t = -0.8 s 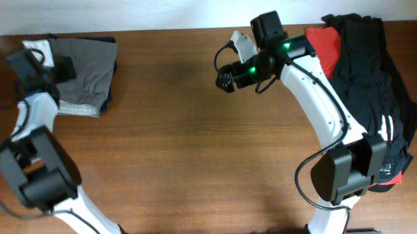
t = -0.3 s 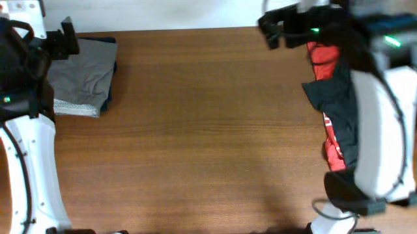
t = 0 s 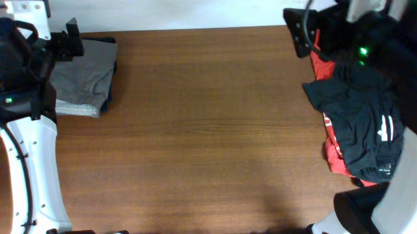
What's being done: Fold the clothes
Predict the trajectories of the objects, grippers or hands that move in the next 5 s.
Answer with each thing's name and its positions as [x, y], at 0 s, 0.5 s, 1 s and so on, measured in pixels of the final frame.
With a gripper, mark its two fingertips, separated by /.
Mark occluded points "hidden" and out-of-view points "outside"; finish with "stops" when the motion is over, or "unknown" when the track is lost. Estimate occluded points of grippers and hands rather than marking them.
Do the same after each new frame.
robot's left gripper: [29, 25]/[74, 25] [48, 56]/[89, 55] [56, 71]/[94, 69] [56, 71]/[94, 69] [56, 71]/[95, 69] [56, 71]/[95, 69] [56, 71]/[95, 69] [56, 71]/[95, 69] [56, 71]/[95, 69] [74, 70]/[111, 72] [122, 114]/[154, 123]
robot's right gripper: [285, 16]/outside [284, 29]/[330, 13] [308, 29]/[362, 16] [307, 83]/[352, 76] [293, 134]/[331, 127] [287, 143]/[322, 137] stops

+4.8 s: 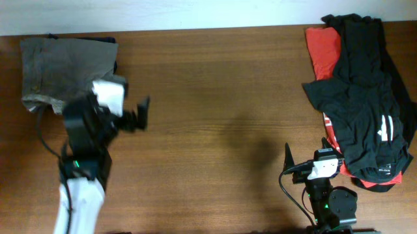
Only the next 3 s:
robot's left gripper: [115, 93]/[148, 101] [123, 134]/[156, 144] [119, 144]/[153, 152] [107, 147]/[143, 150] stops

